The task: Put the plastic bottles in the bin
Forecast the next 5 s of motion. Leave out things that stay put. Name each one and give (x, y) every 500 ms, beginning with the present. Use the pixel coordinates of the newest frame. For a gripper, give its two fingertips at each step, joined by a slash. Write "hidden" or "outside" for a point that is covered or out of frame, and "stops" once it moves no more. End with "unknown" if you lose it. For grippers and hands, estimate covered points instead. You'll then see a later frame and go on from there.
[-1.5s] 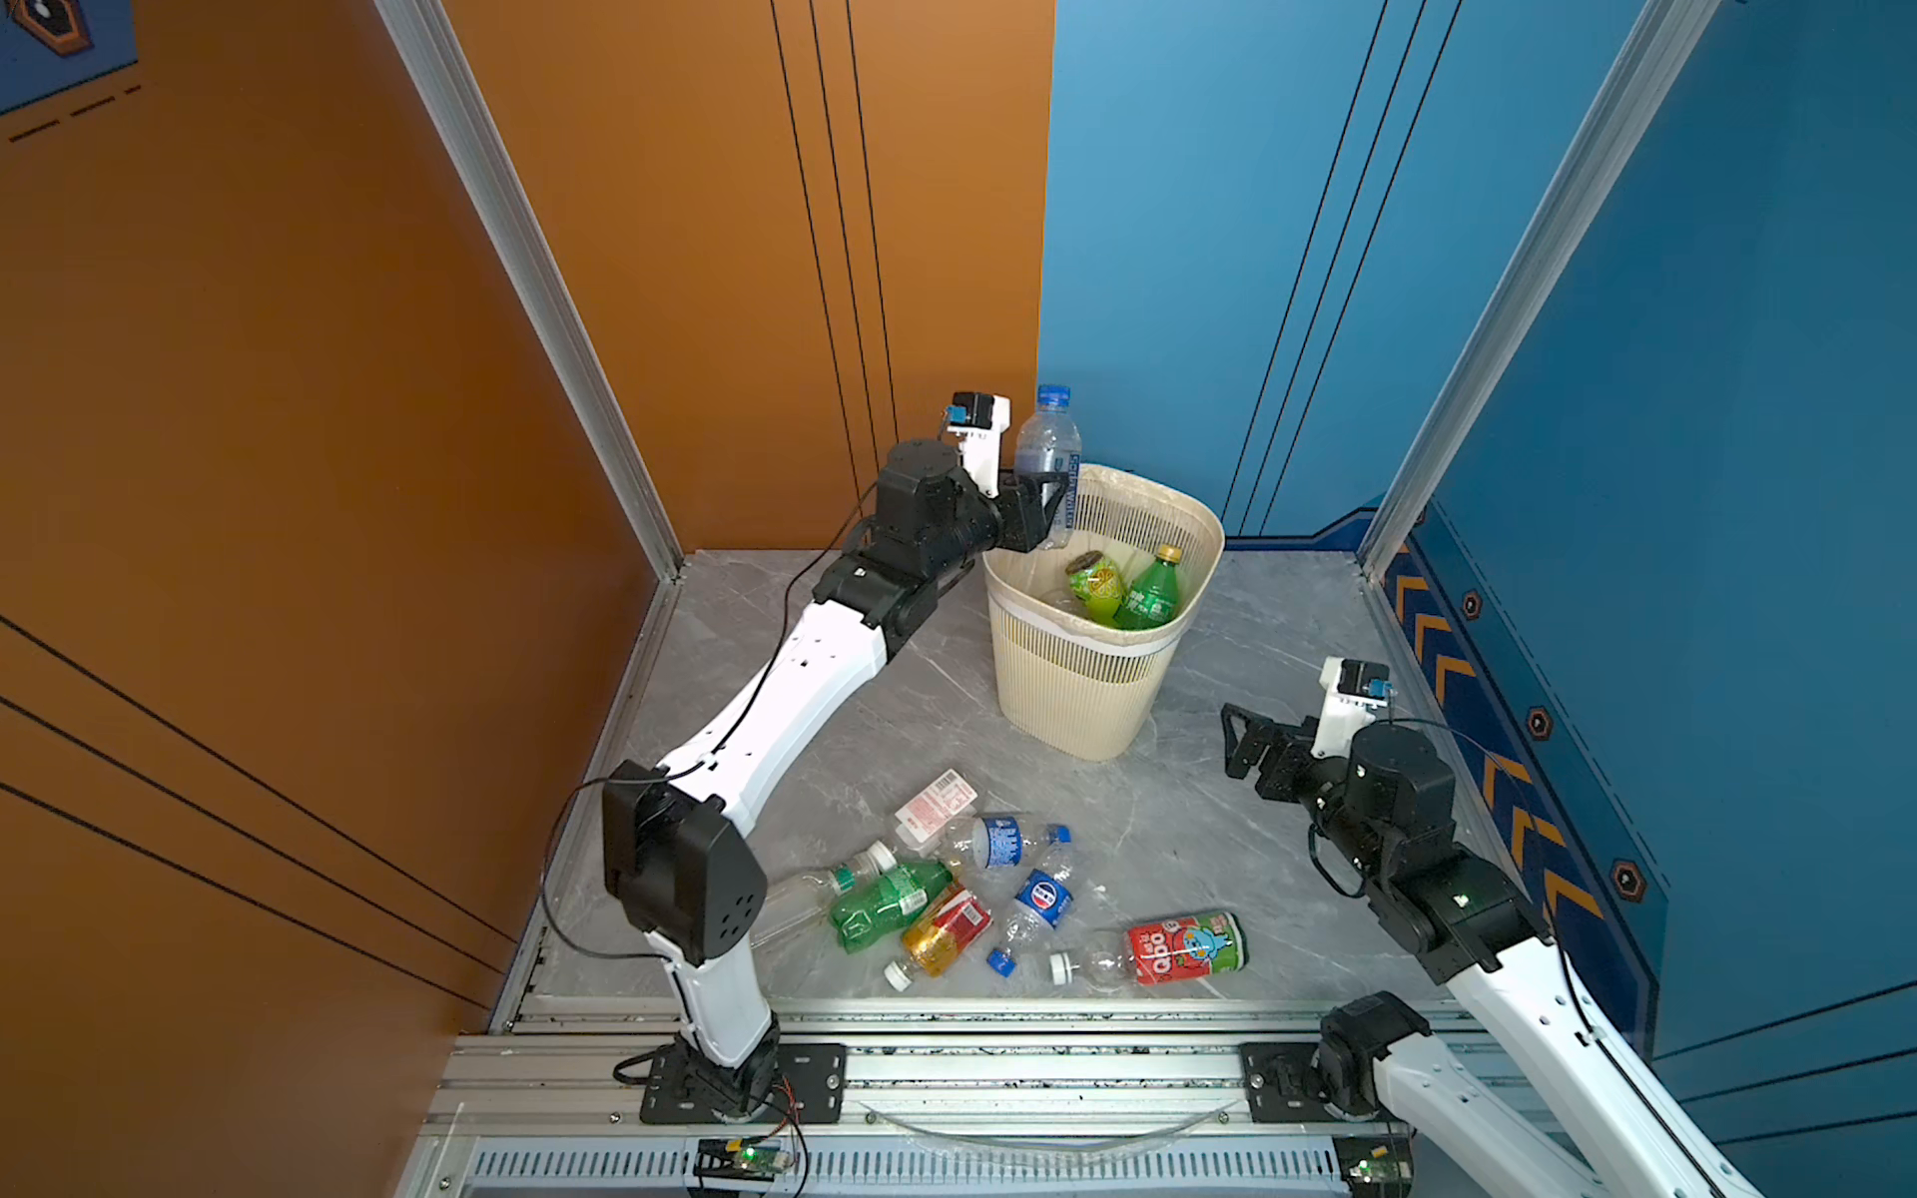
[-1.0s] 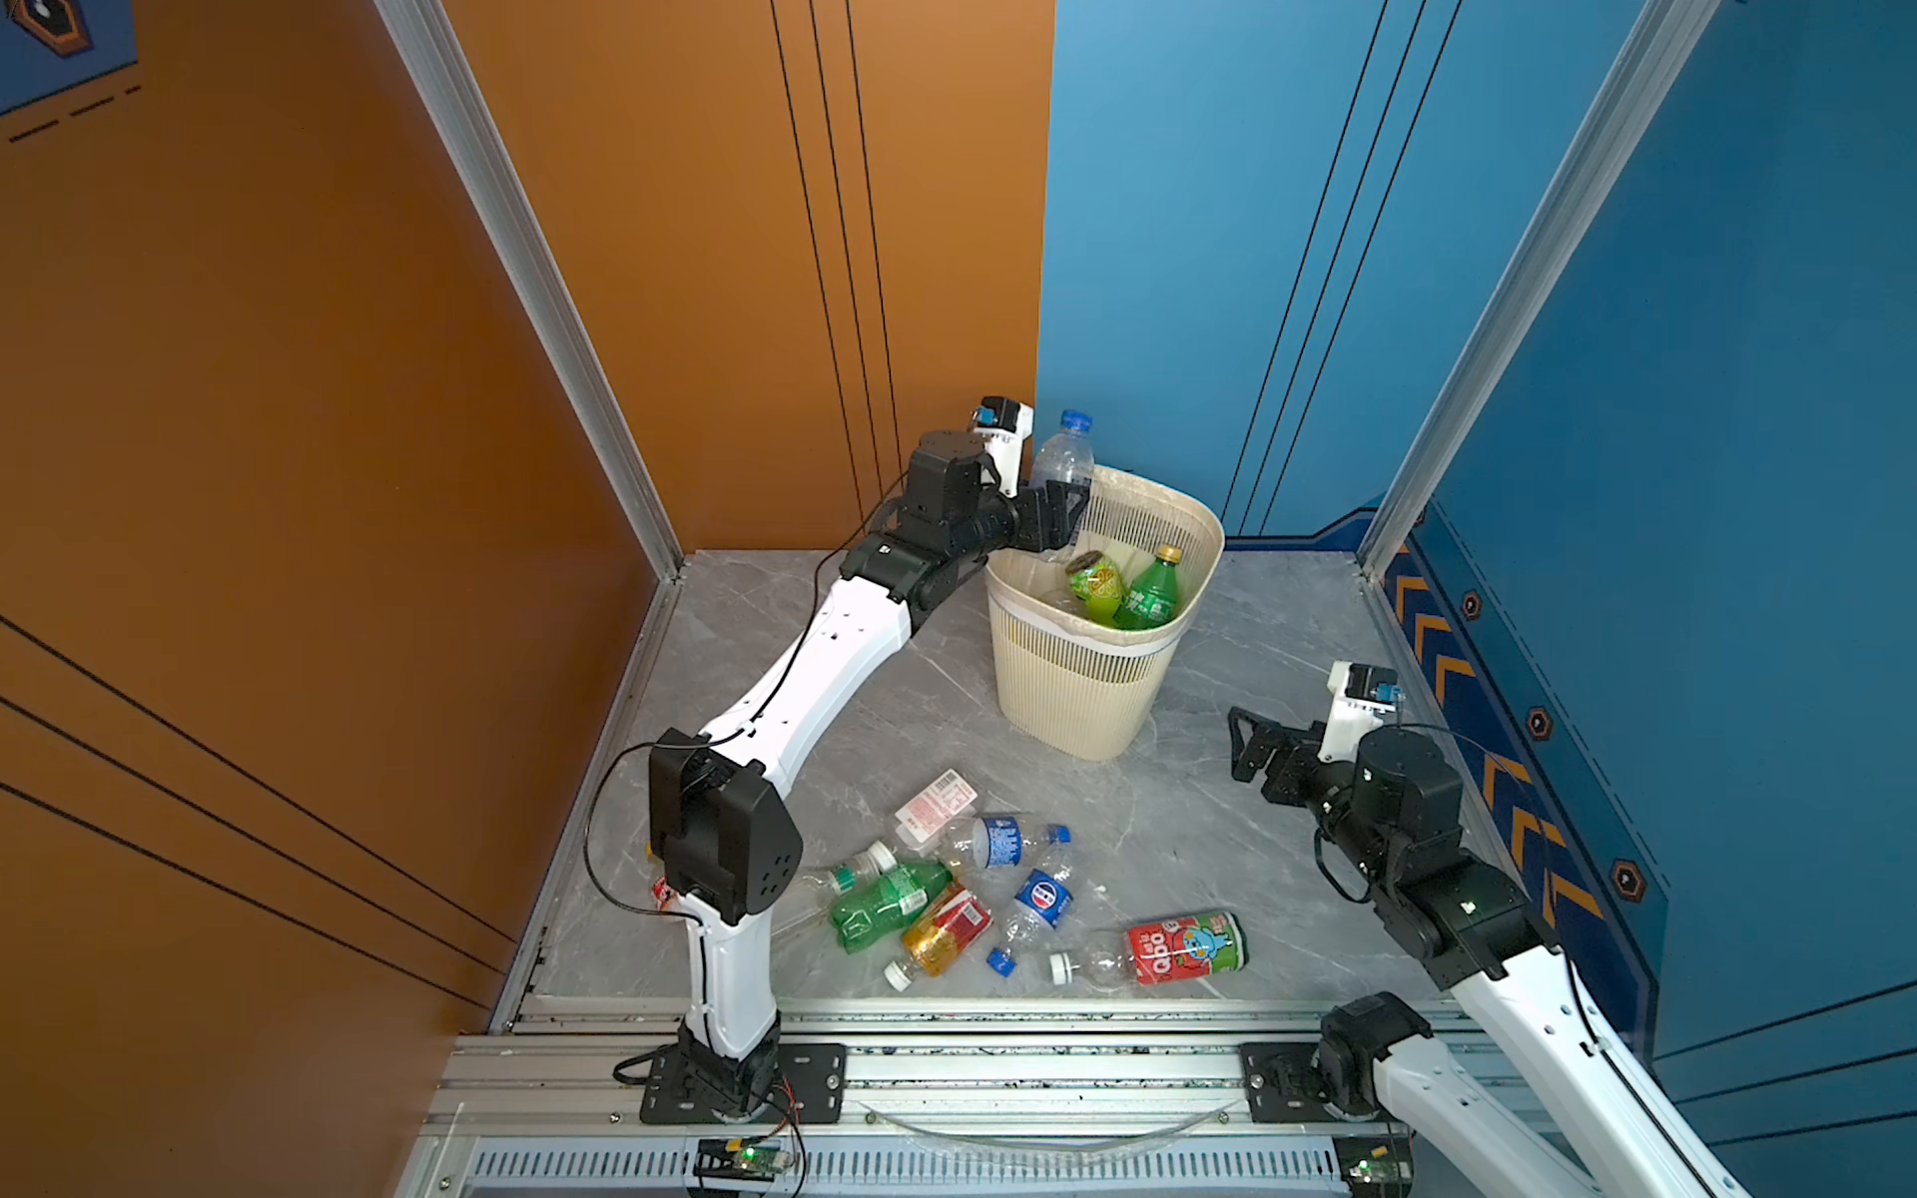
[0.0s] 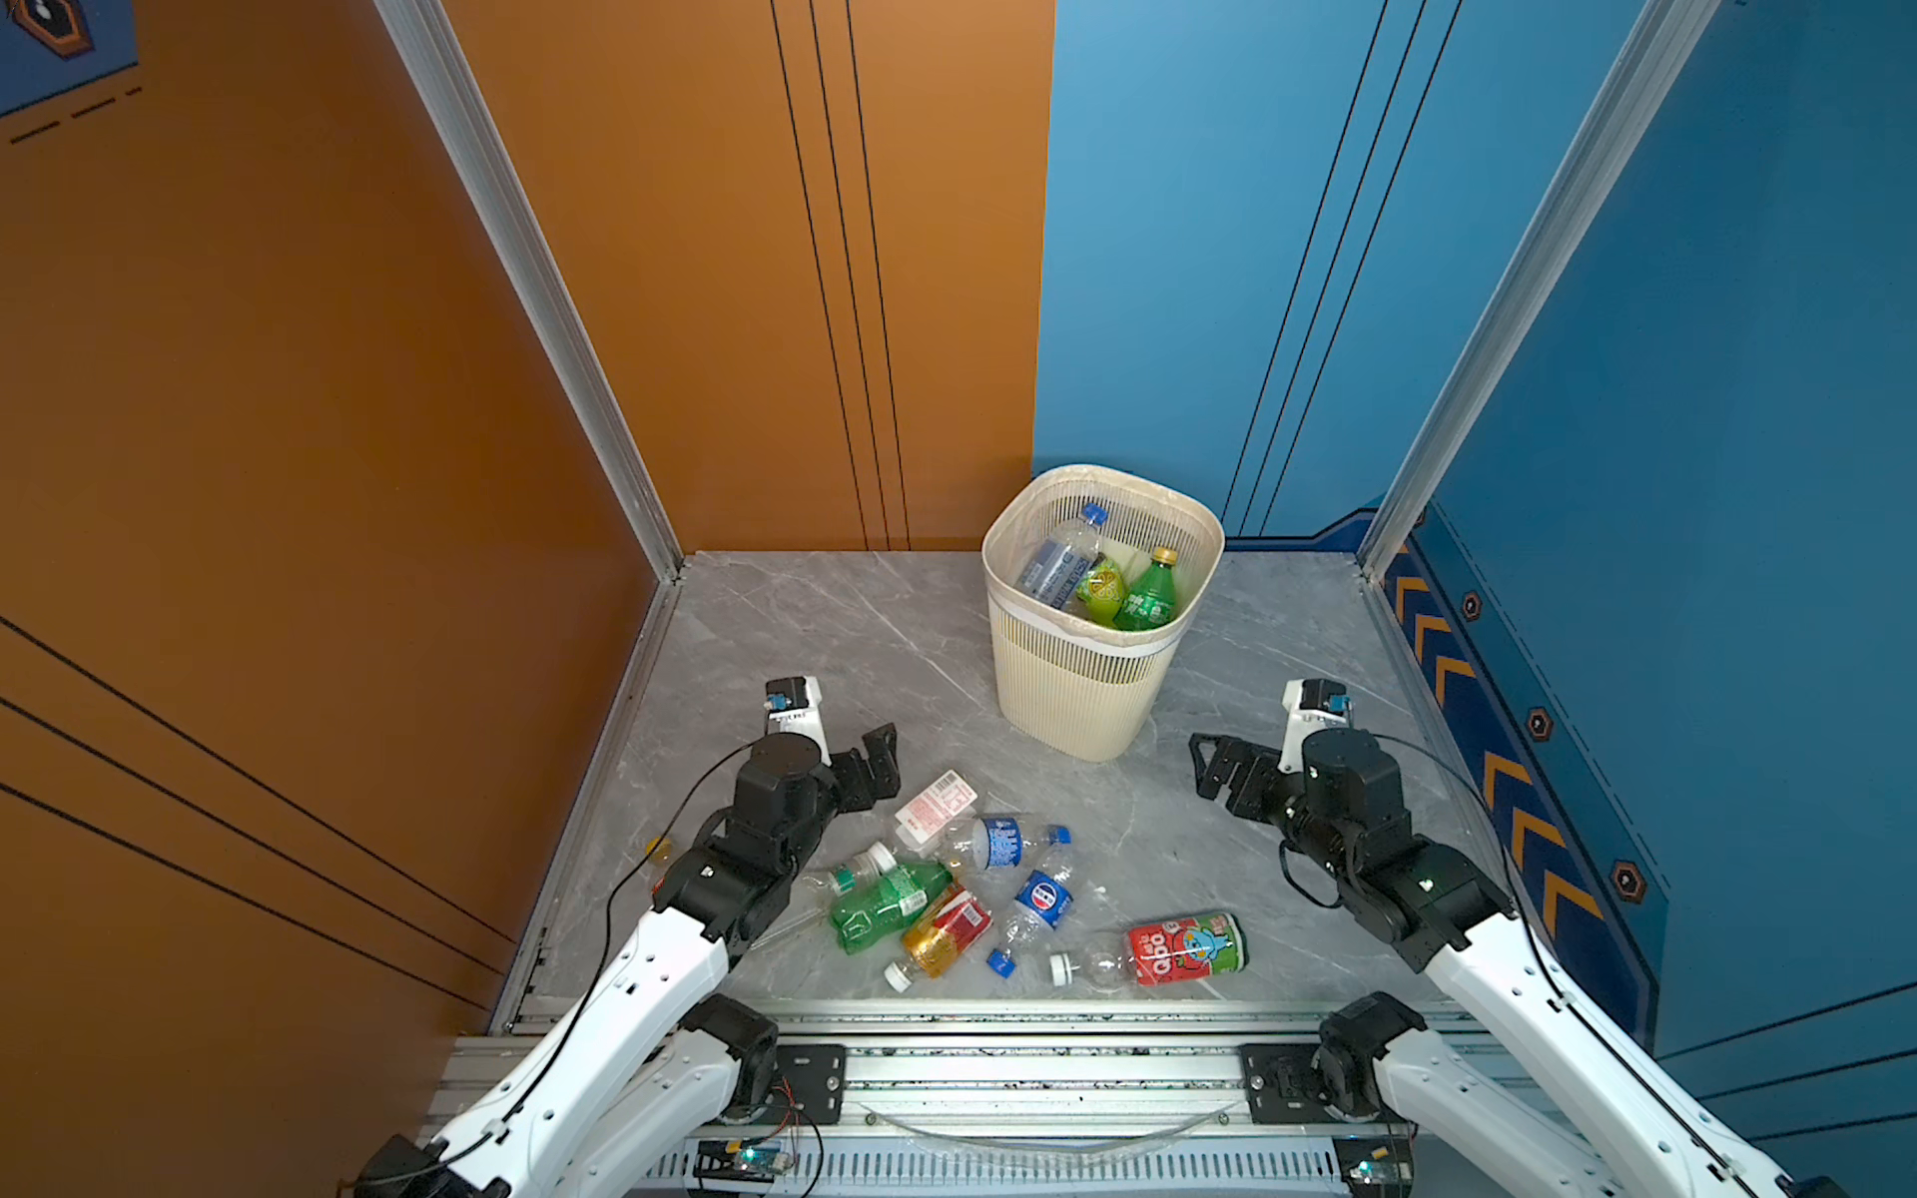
Pepsi bottle with blue label: (1036, 907) (1036, 907) (1036, 907) (1035, 908) (1028, 906) (1036, 877) (1128, 815) (1203, 708) (1196, 580) (1189, 503) hidden
robot's left gripper: (818, 740)/(892, 728) (800, 733)/(873, 717) (783, 749)/(853, 729) (784, 755)/(850, 735) (777, 756)/(843, 733) (779, 759)/(843, 734) (786, 765)/(848, 738) stops
robot's right gripper: (1194, 740)/(1264, 759) (1133, 798)/(1205, 816) (1058, 855)/(1131, 873) (1023, 862)/(1089, 886) (1017, 856)/(1066, 878) (1016, 821)/(1056, 839) (1125, 738)/(1165, 760) (1295, 622)/(1339, 650) (1246, 443)/(1296, 463) (1173, 441)/(1221, 452) (1166, 462)/(1248, 482)

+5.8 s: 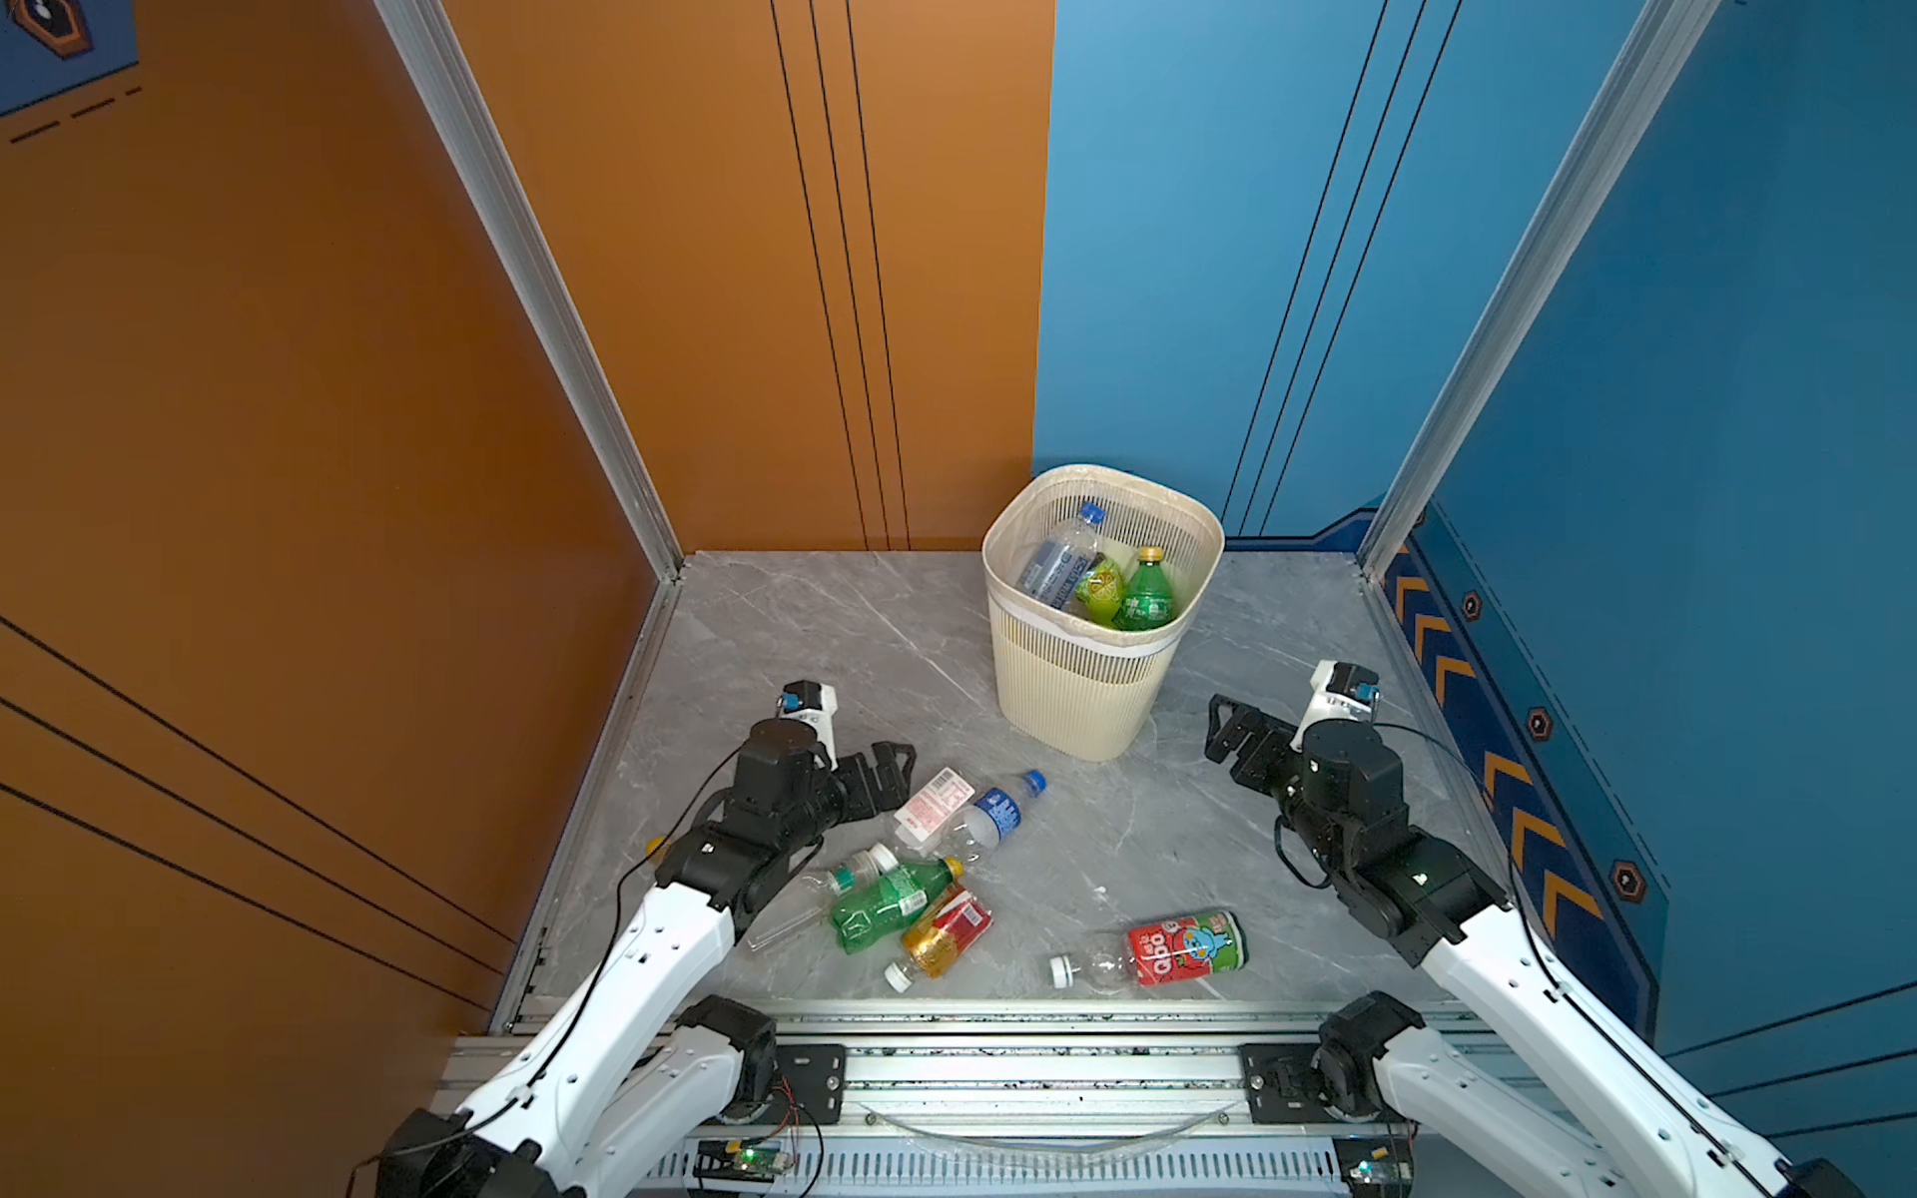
water bottle with blue label: (988, 821) (988, 821) (988, 821) hidden hidden (979, 767) (942, 677) (994, 553) (1066, 491) (1090, 599) (1093, 601)
robot's left gripper: (848, 767)/(914, 753) (936, 787)/(1005, 808) (962, 799)/(1024, 823) (988, 809)/(1045, 832) (1001, 814)/(1040, 830) (976, 761)/(1014, 772) (918, 697)/(956, 703) (988, 528)/(1025, 539) (1057, 483)/(1091, 495) (1031, 503)/(1103, 524) (892, 680)/(967, 692)
robot's right gripper: (1215, 700)/(1286, 730) (1226, 699)/(1296, 731) (1241, 704)/(1309, 739) (1253, 708)/(1321, 745) (1260, 708)/(1327, 747) (1260, 707)/(1326, 747) (1257, 708)/(1321, 748) (1266, 708)/(1329, 747) (1270, 712)/(1332, 753) (1271, 716)/(1334, 758) (1261, 723)/(1323, 766)

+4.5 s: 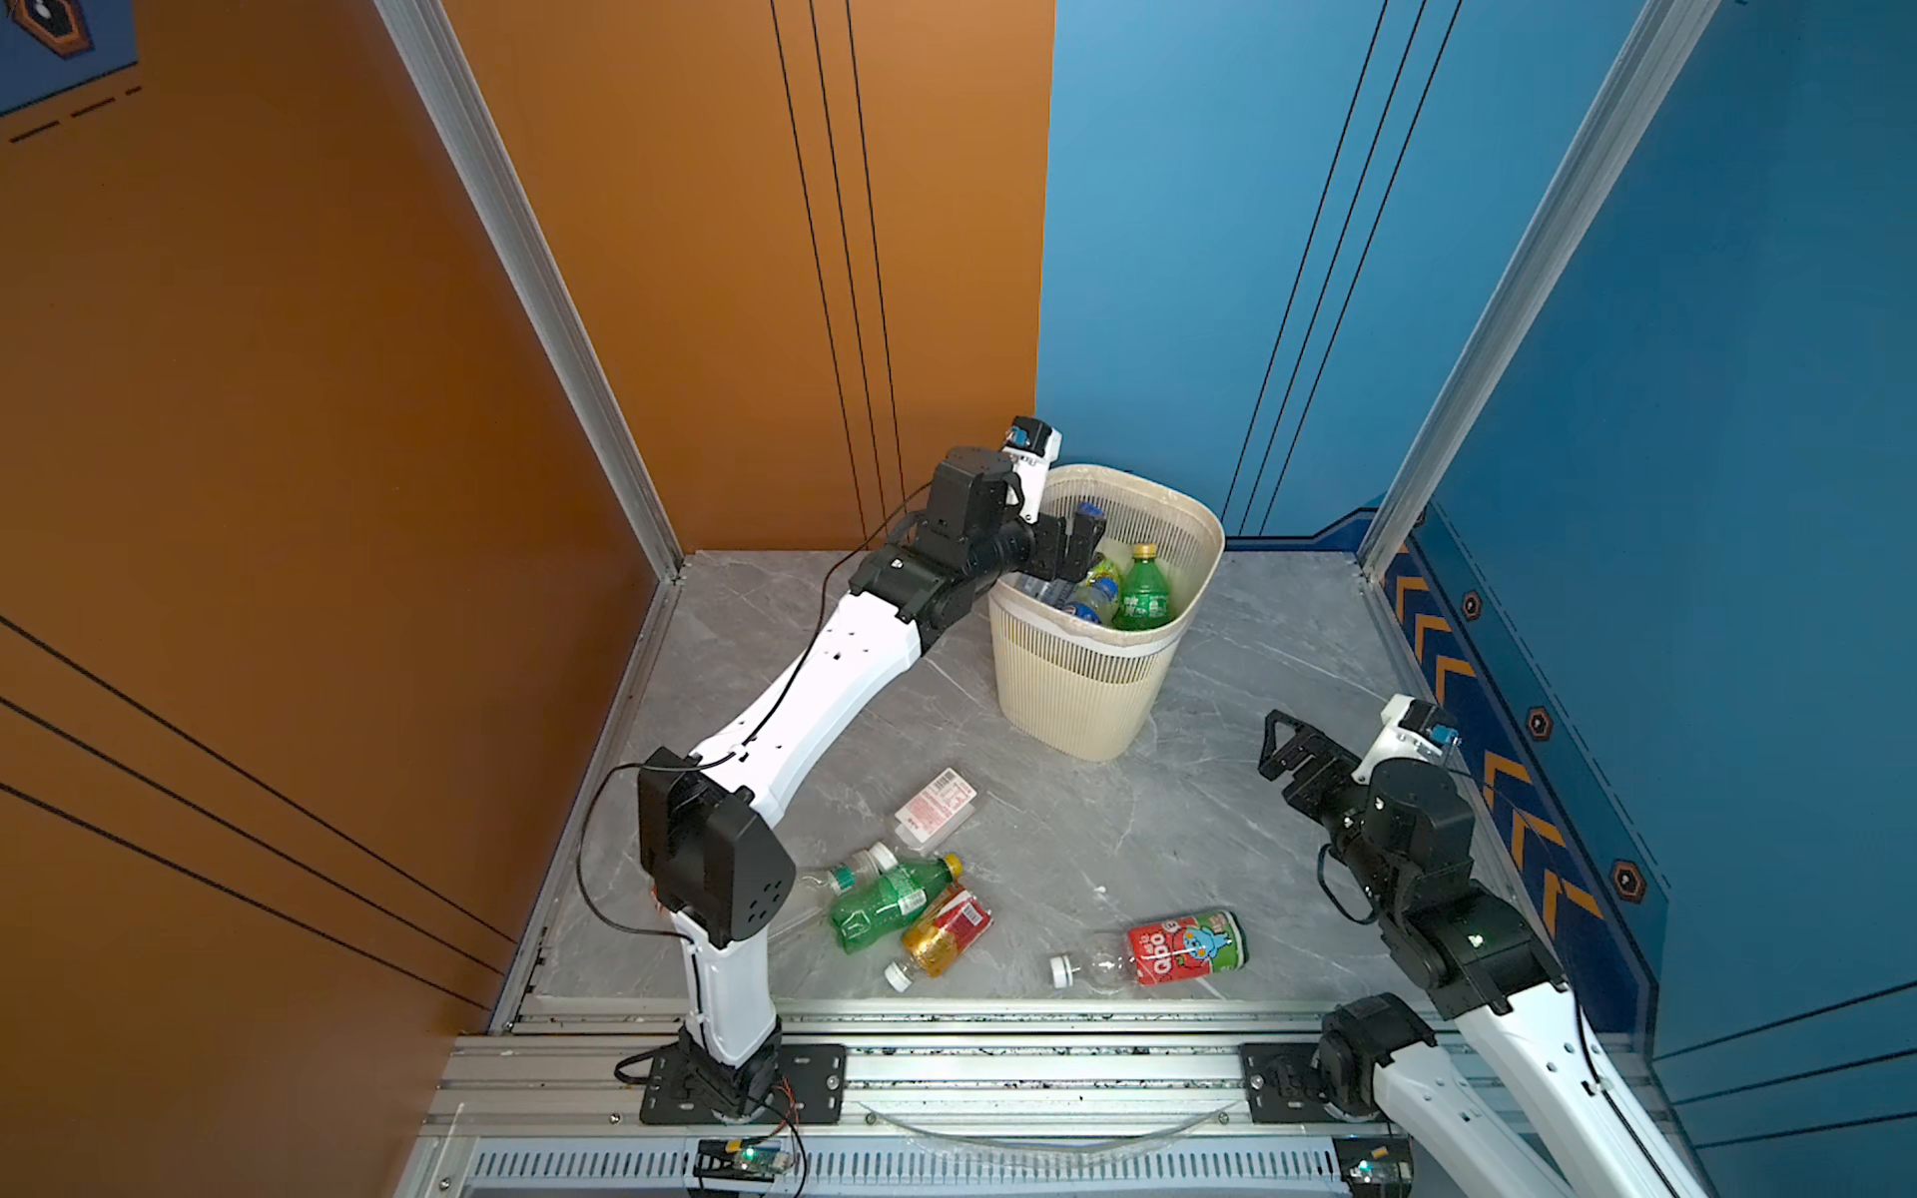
clear bottle with red and green label: (1156, 949) (1156, 949) (1156, 949) (1156, 949) (1156, 949) (1131, 939) (1098, 901) (1105, 860) (1264, 767) (1279, 609) (1207, 503)
robot's left gripper: (1031, 503)/(1103, 524) (893, 680)/(968, 692) (859, 726)/(933, 727) (850, 718)/(921, 715) (844, 723)/(912, 718) (841, 725)/(908, 717) (836, 731)/(902, 720) (834, 738)/(900, 725) (832, 739)/(897, 724) (825, 738)/(890, 723) (818, 746)/(884, 731)
robot's right gripper: (1271, 716)/(1334, 758) (1261, 723)/(1323, 766) (1198, 783)/(1263, 832) (1171, 888)/(1238, 956) (1156, 906)/(1216, 979) (1125, 882)/(1174, 956) (1085, 856)/(1112, 894) (1103, 817)/(1131, 847) (1273, 726)/(1296, 759) (1290, 575)/(1317, 602) (1207, 464)/(1232, 489)

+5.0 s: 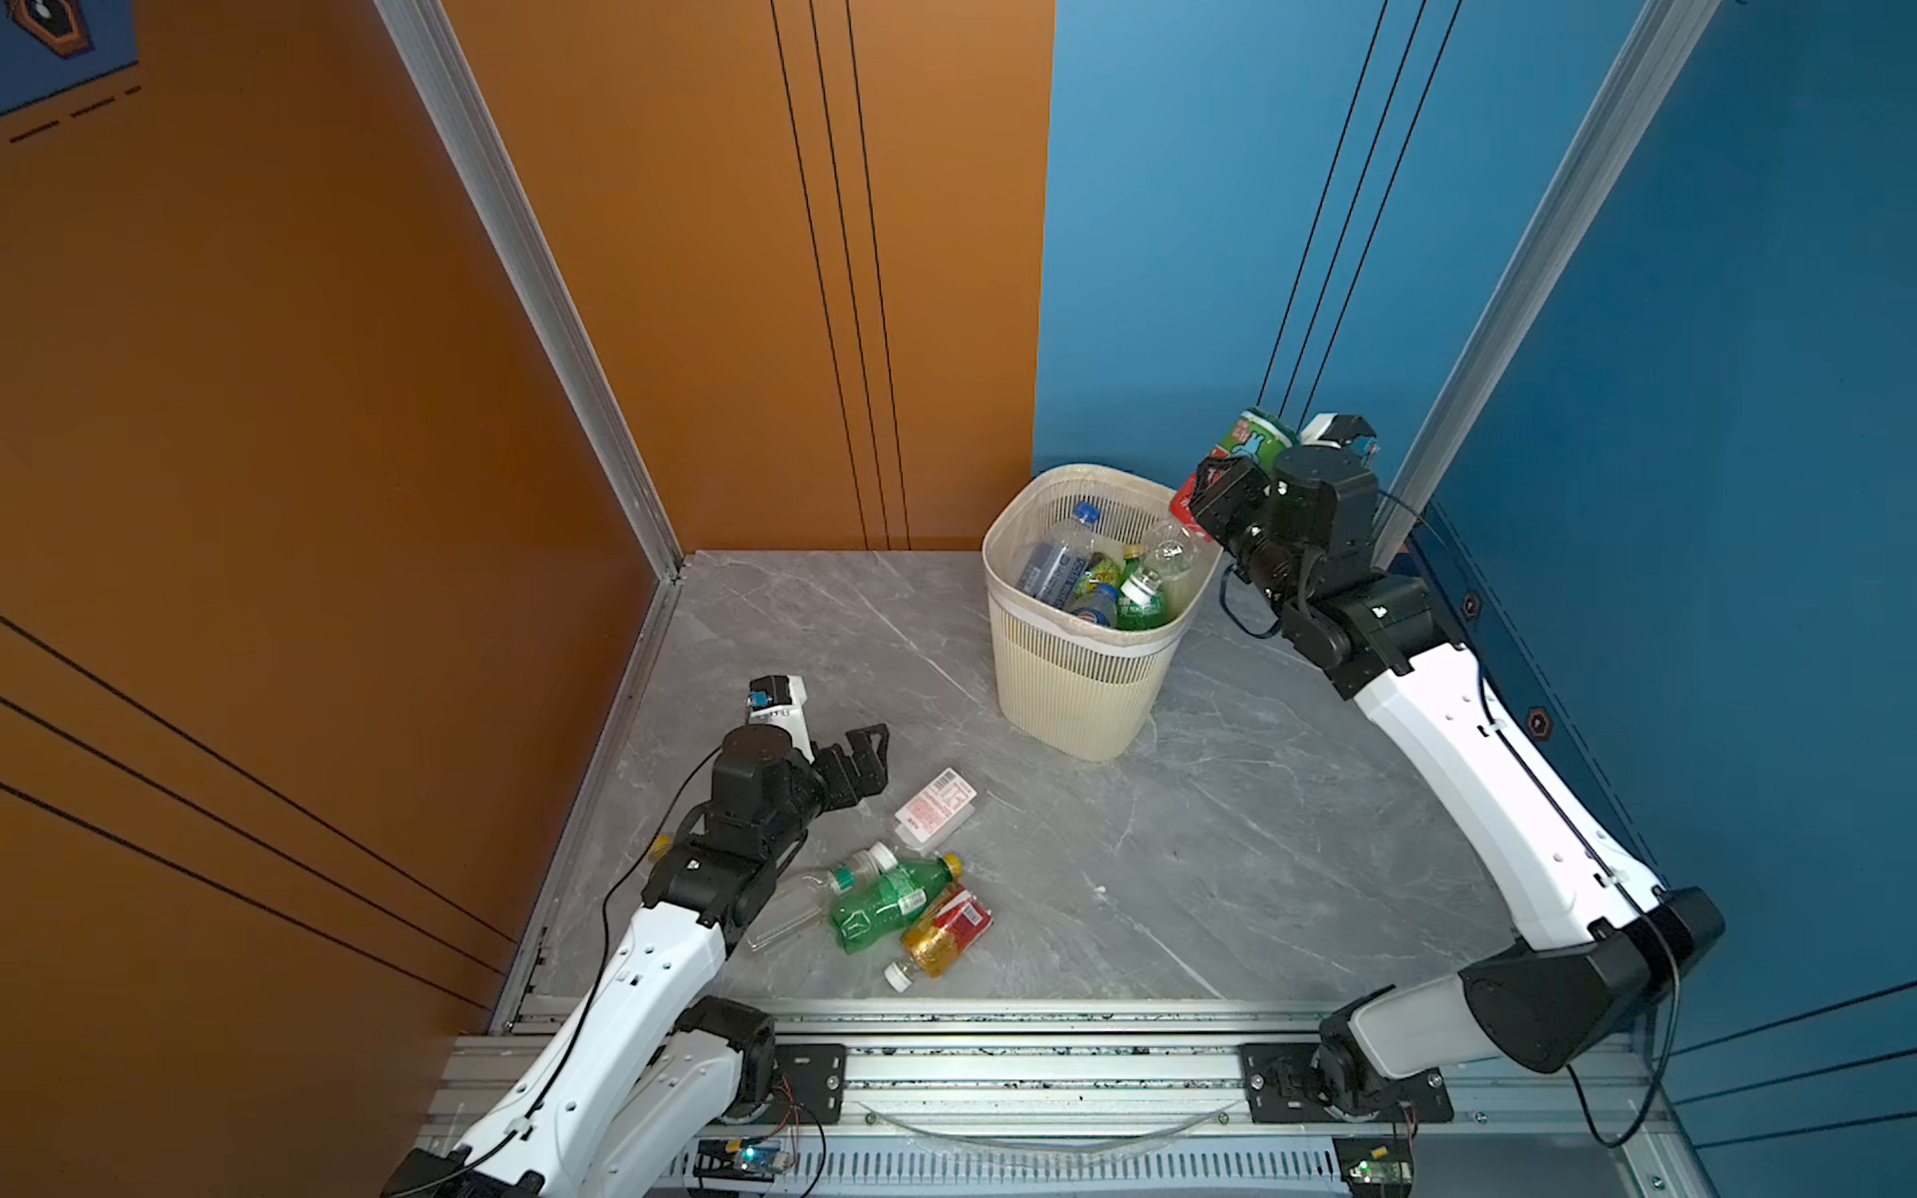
clear bottle with red and green label: (1207, 503) (1141, 503) (1048, 563) stops
small bottle with pink label: (931, 812) (931, 812) (931, 812) (931, 812) (931, 812) (931, 812) (930, 806) (923, 761) (915, 716) (971, 585) (1056, 547)
robot's left gripper: (818, 746)/(884, 731) (811, 749)/(878, 732) (810, 750)/(877, 732) (822, 759)/(887, 741) (872, 790)/(942, 794) (892, 798)/(962, 817) (910, 796)/(957, 811) (907, 755)/(951, 764) (894, 701)/(940, 702) (937, 571)/(985, 579) (1102, 497)/(1147, 511)
robot's right gripper: (1207, 464)/(1232, 489) (1146, 465)/(1167, 489) (1117, 470)/(1164, 531) (1247, 625)/(1303, 673) (1267, 699)/(1327, 747) (1279, 704)/(1336, 753) stops

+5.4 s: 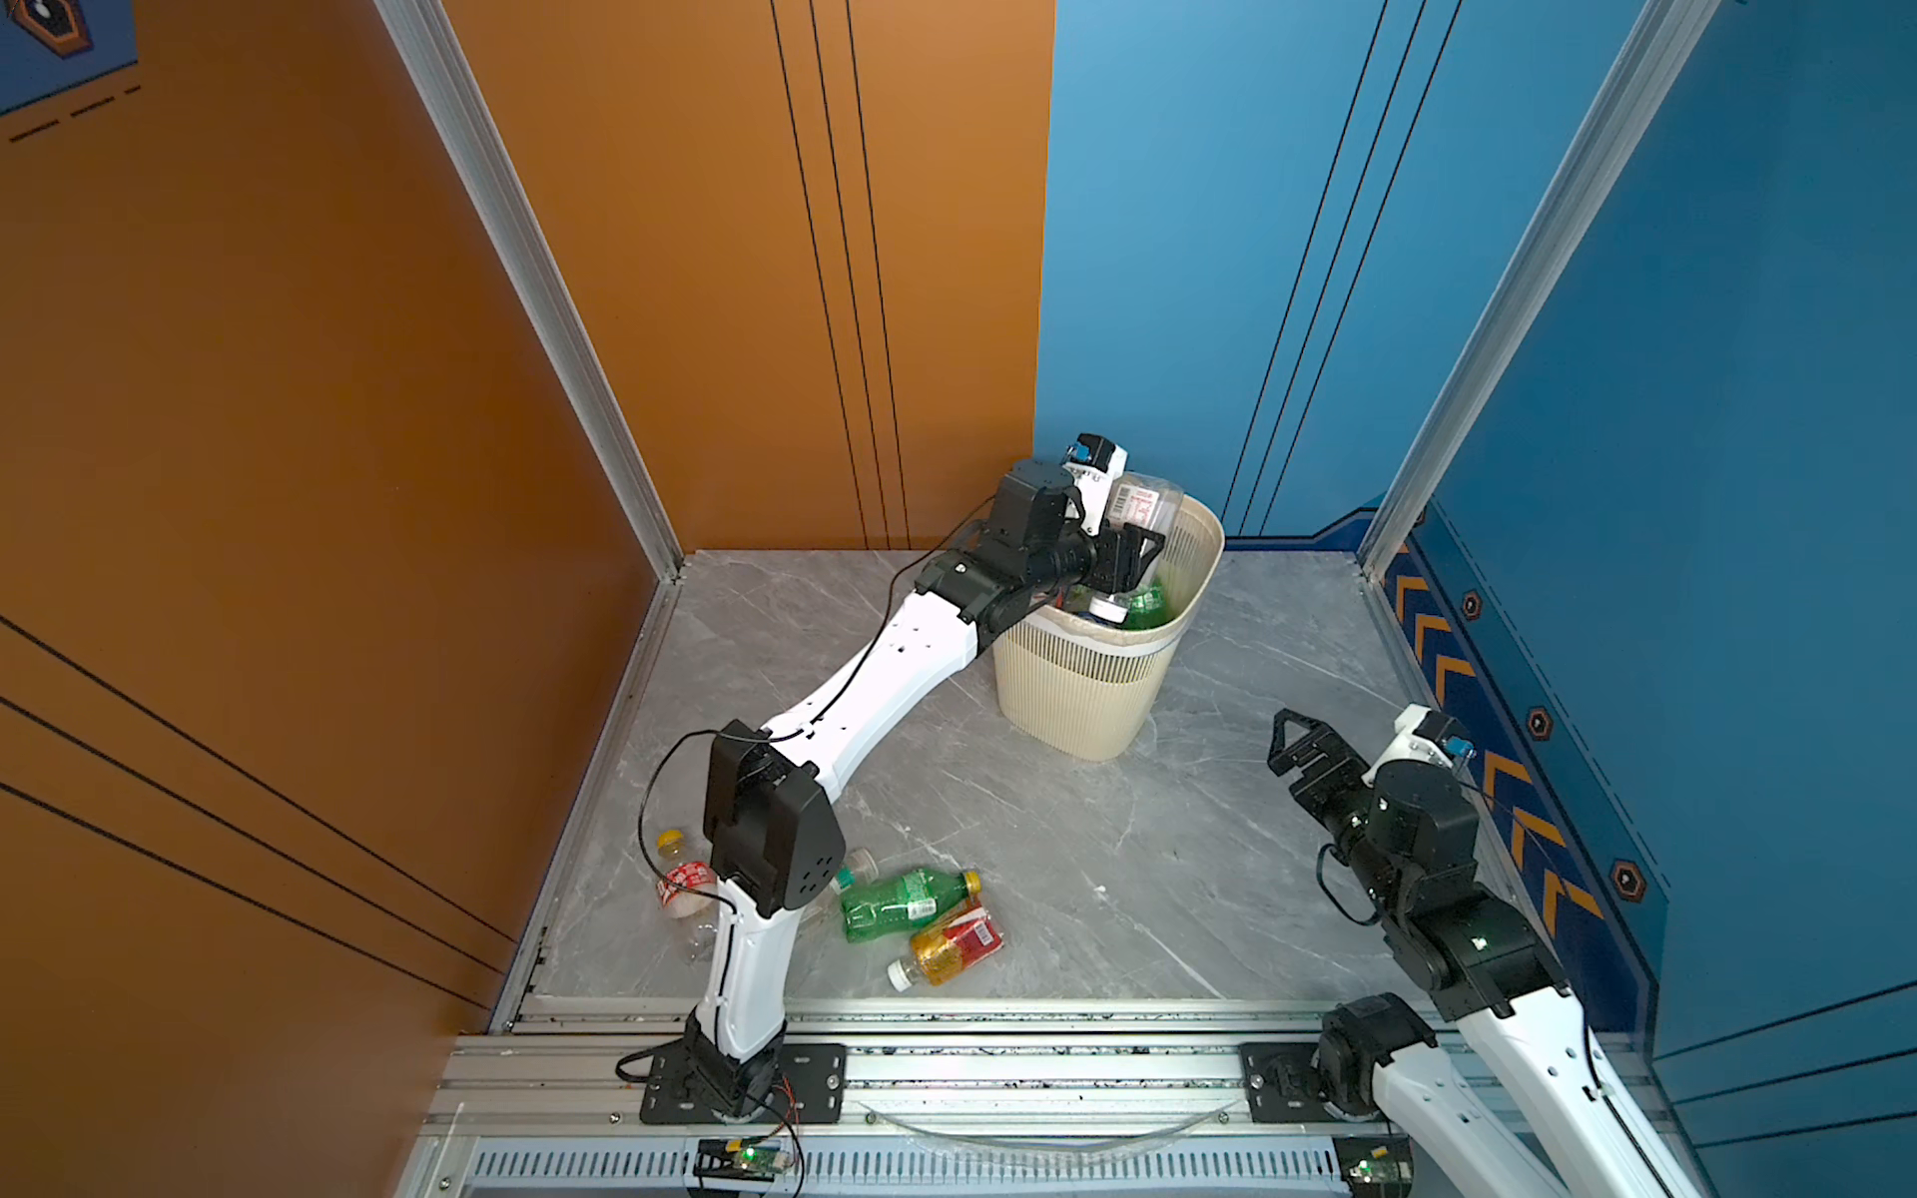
small bottle with pink label: (1132, 539) (1141, 606) stops
orange drink bottle with white cap: (949, 946) (949, 946) (949, 946) (949, 946) (949, 946) (949, 946) (951, 948) (955, 949) (978, 917) (1043, 806) (1101, 668)
robot's left gripper: (1120, 528)/(1165, 541) (1084, 521)/(1155, 548) (869, 688)/(948, 703) (817, 715)/(896, 712) (784, 733)/(863, 721) (768, 743)/(846, 727) (757, 751)/(834, 733) (755, 751)/(831, 732) (755, 757)/(830, 735) (768, 773)/(838, 748) (778, 776)/(846, 749)
robot's right gripper: (1281, 716)/(1333, 766) (1279, 716)/(1332, 766) (1249, 724)/(1305, 770) (1154, 743)/(1221, 758) (1015, 924)/(1057, 846) (957, 1001)/(964, 903) (946, 1006)/(945, 923) (954, 978)/(957, 913) (967, 956)/(974, 906) (1031, 829)/(1059, 788) (1131, 580)/(1180, 569)

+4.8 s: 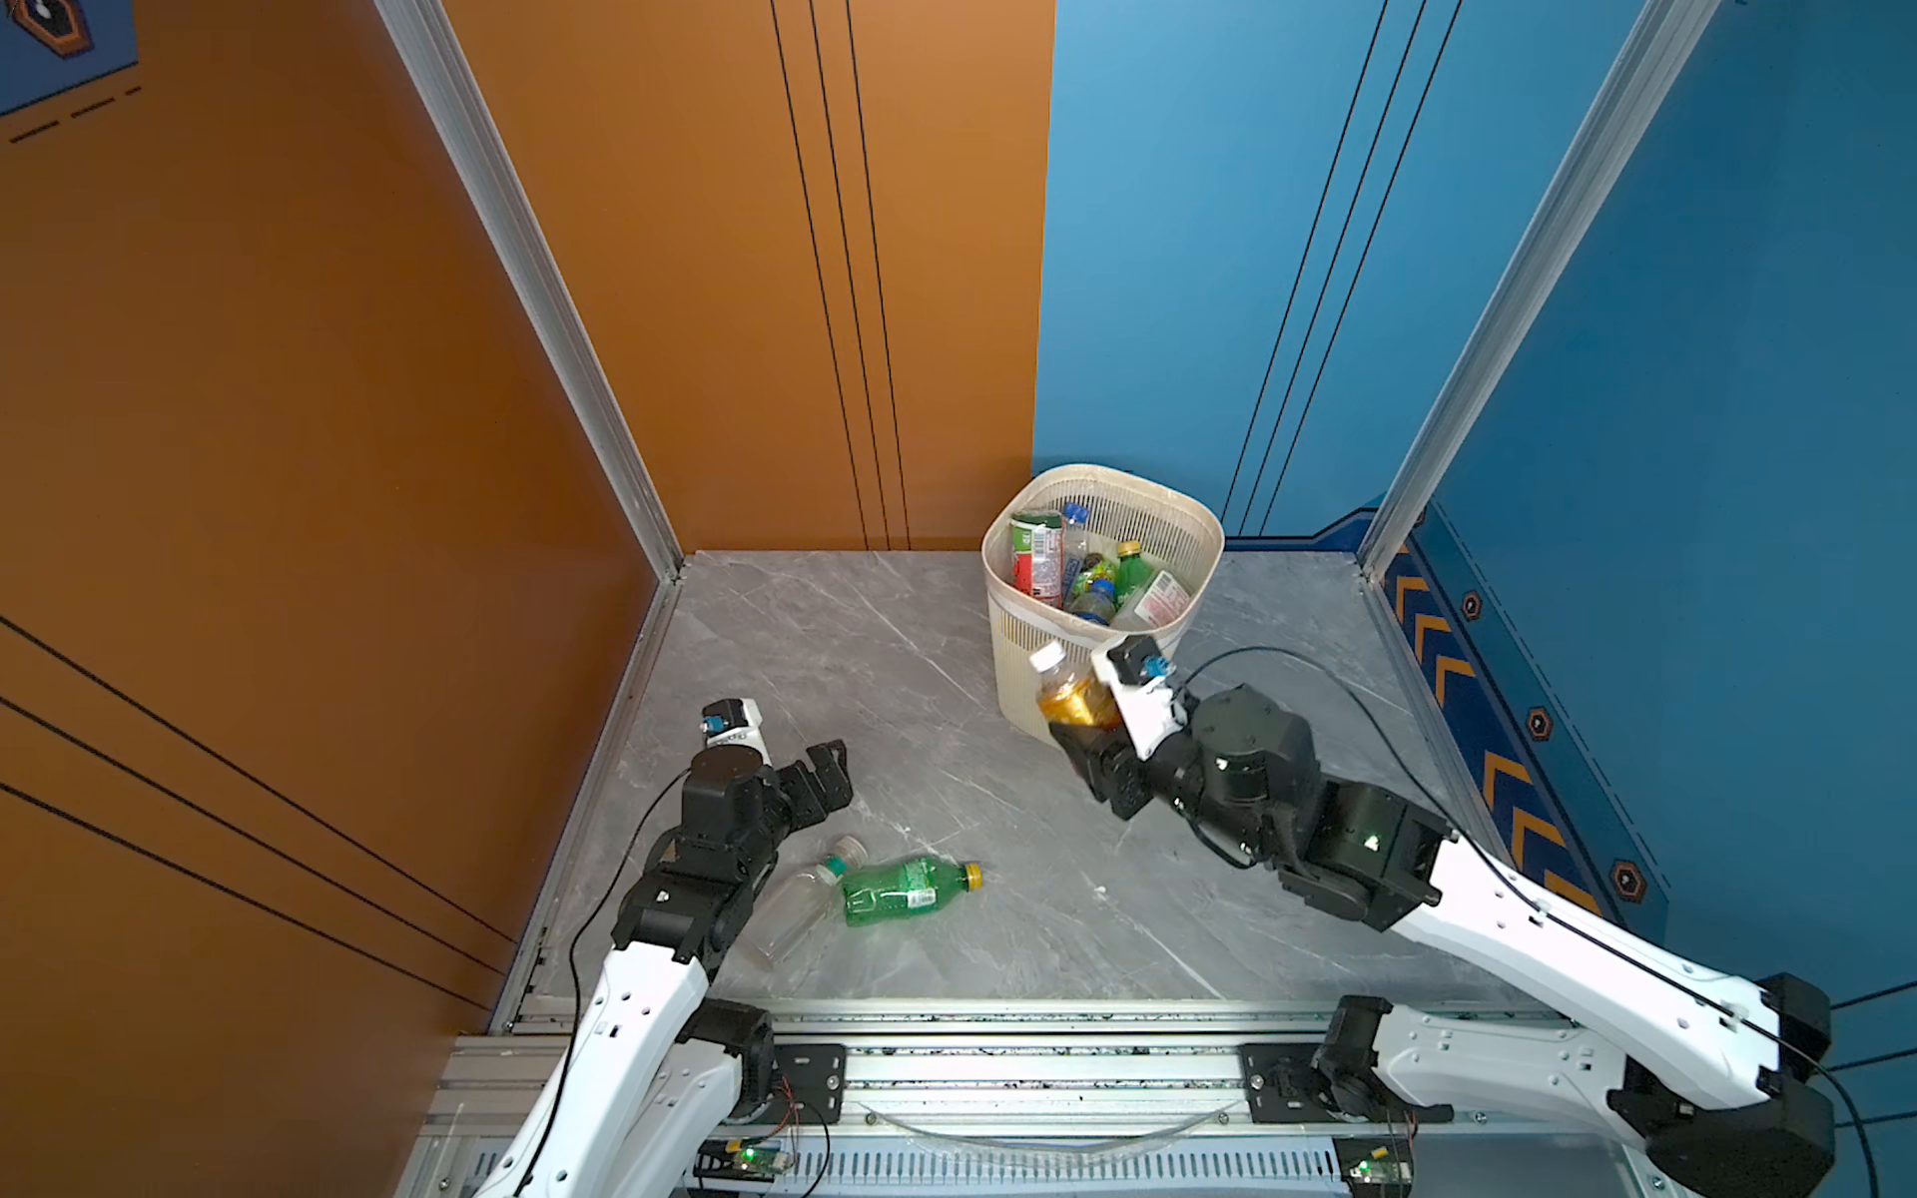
orange drink bottle with white cap: (1084, 710) (1121, 620) (1143, 546) (1105, 536) (1105, 536) (1105, 536) (1105, 536) (1105, 536) (1105, 536) (1105, 536) hidden
green bottle with yellow cap: (905, 887) (905, 887) (905, 887) (905, 887) (905, 887) (908, 887) (911, 890) (908, 892) (923, 875) (988, 698) (1099, 539)
robot's left gripper: (773, 773)/(841, 747) (779, 779)/(846, 753) (782, 788)/(848, 762) (804, 788)/(869, 765) (869, 820)/(946, 841) (864, 868)/(934, 913) (865, 854)/(936, 891) (883, 875)/(936, 895) (908, 860)/(951, 873) (973, 687)/(1017, 700) (1082, 524)/(1124, 540)
robot's right gripper: (1057, 725)/(1097, 694) (1144, 516)/(1192, 513) (1134, 502)/(1217, 505) (1205, 639)/(1285, 649) (1211, 692)/(1287, 705) (1235, 698)/(1311, 710) stops

